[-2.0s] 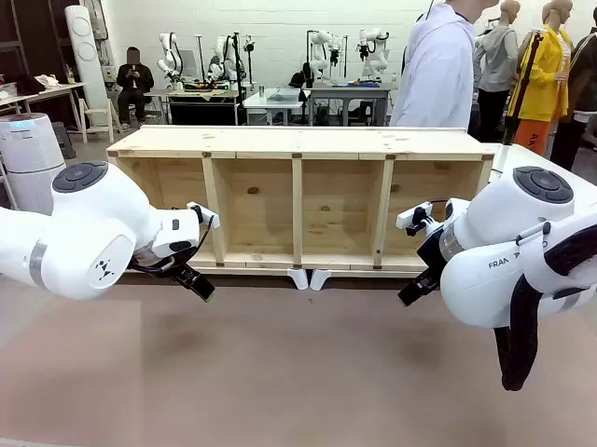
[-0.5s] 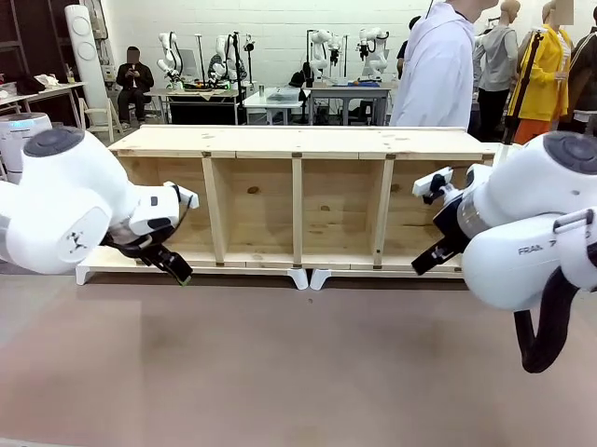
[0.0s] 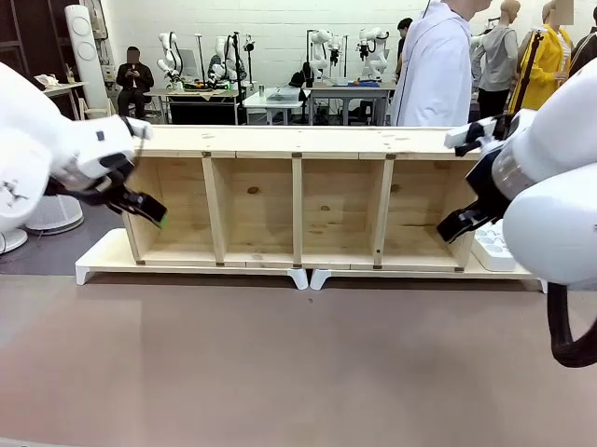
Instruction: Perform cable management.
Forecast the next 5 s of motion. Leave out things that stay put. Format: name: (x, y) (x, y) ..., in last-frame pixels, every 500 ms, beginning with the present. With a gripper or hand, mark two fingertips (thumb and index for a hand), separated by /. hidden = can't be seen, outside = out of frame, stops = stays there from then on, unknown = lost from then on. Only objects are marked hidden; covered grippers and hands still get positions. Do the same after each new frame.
black power cable with plug: hidden hidden (491, 198) (490, 194) (488, 188) (391, 102) (261, 108) hidden hidden hidden hidden
left gripper: (161, 226)/(167, 218) (140, 213)/(146, 204) (119, 199)/(125, 191) (115, 197)/(120, 188) stops
right gripper: (446, 241)/(440, 231) (479, 227)/(473, 216) (512, 212)/(506, 200) (518, 210)/(513, 197) stops
hand on the left: outside outside outside outside (474, 52)/(484, 55) (349, 70)/(355, 76) (205, 112)/(199, 115) outside outside outside outside
hand on the right: outside outside (506, 185)/(519, 188) (492, 160)/(501, 164) (474, 127)/(480, 133) (408, 94)/(406, 99) (313, 109)/(311, 115) outside outside outside outside

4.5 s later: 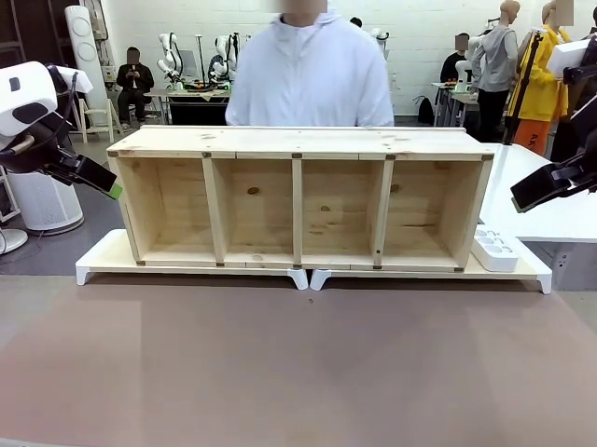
black power cable with plug: hidden hidden hidden hidden hidden (237, 305) (225, 308) (224, 316) (220, 317) (217, 318) (214, 318)

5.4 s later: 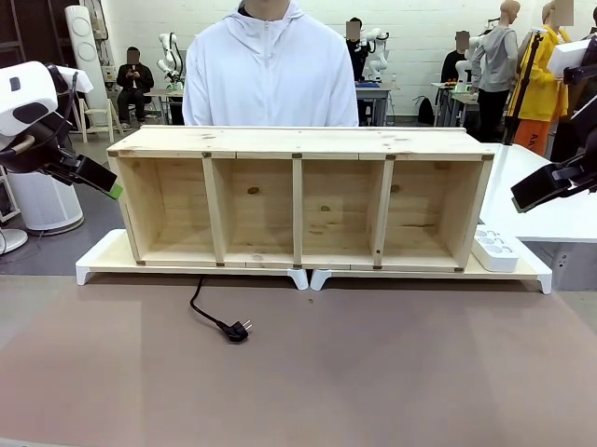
right gripper: (518, 210)/(513, 197) (470, 215)/(465, 203) (397, 219)/(398, 208) (321, 233)/(329, 221) (267, 255)/(280, 240) (232, 286)/(248, 267) (229, 296)/(243, 277) (230, 297)/(244, 279) (229, 302)/(243, 283) (221, 319)/(237, 298) (211, 343)/(229, 318)

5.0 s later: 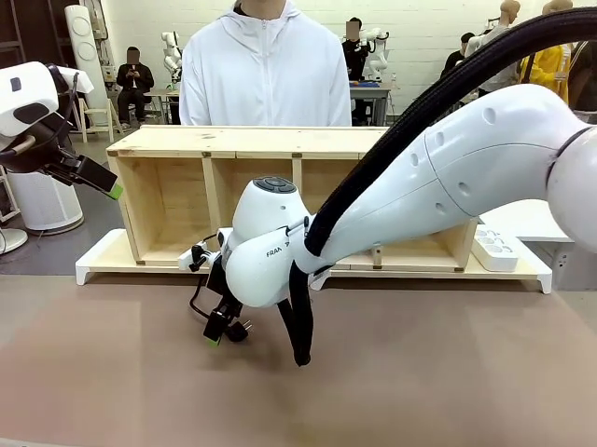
black power cable with plug: (214, 318) (214, 318) (214, 318) (208, 321) (208, 321) (208, 321) (208, 321) (213, 329) (229, 342) (261, 341) (293, 342)
right gripper: (211, 343)/(229, 318) (213, 341)/(227, 321) (215, 340)/(226, 323) (218, 336)/(223, 329) (218, 336)/(223, 329) (218, 336)/(223, 329) (218, 336)/(223, 329) (224, 349)/(228, 341) (243, 366)/(247, 359) (281, 375)/(284, 367) (310, 384)/(312, 374)

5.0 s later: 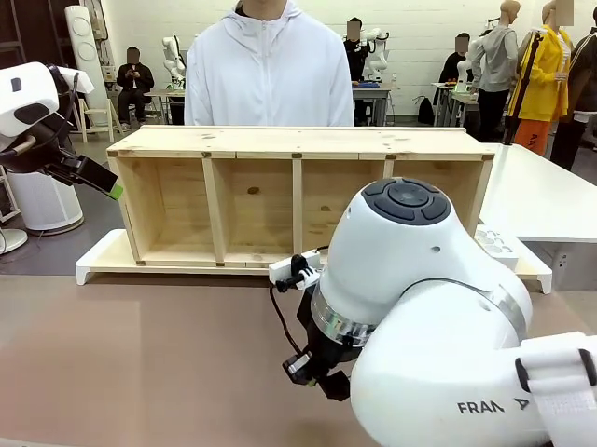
black power cable with plug: (293, 342) (292, 340) (300, 334) (339, 309) (386, 280) (438, 250) (450, 235) (447, 240) (438, 245) (439, 243) (445, 228)
right gripper: (310, 384)/(312, 374) (309, 381)/(311, 371) (315, 371)/(318, 362) (354, 338)/(356, 327) (415, 302)/(416, 290) (509, 255)/(509, 244) (549, 216)/(549, 206) (553, 218)/(553, 210) (541, 224)/(541, 216) (543, 224)/(543, 215) (551, 201)/(550, 193)

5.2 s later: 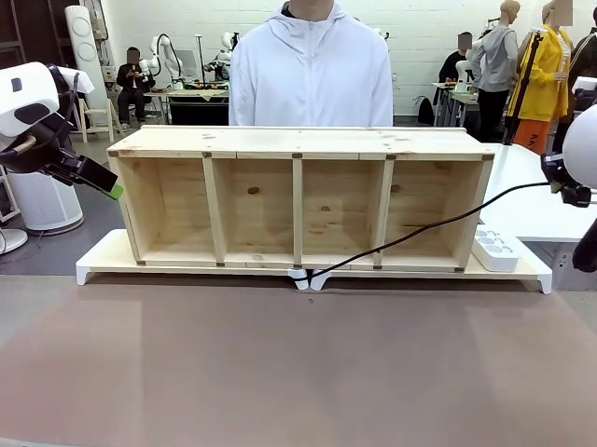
black power cable with plug: (448, 221) (440, 222) (434, 225) (434, 227) (434, 230) (434, 230) (434, 230) (434, 230) (434, 233) (433, 242) (433, 251)
right gripper: (555, 190)/(554, 183) (544, 184)/(544, 176) (533, 176)/(533, 170) (531, 177)/(531, 170) (530, 178)/(530, 171) (530, 178)/(530, 171) (530, 178)/(530, 171) (530, 178)/(530, 171) (534, 178)/(528, 172) (544, 180)/(523, 173) (554, 181)/(518, 174)
hand on the right: outside outside outside outside outside outside (512, 169)/(517, 184) (516, 174)/(515, 183) (520, 175)/(517, 185) (526, 177)/(523, 190) (532, 180)/(529, 195)

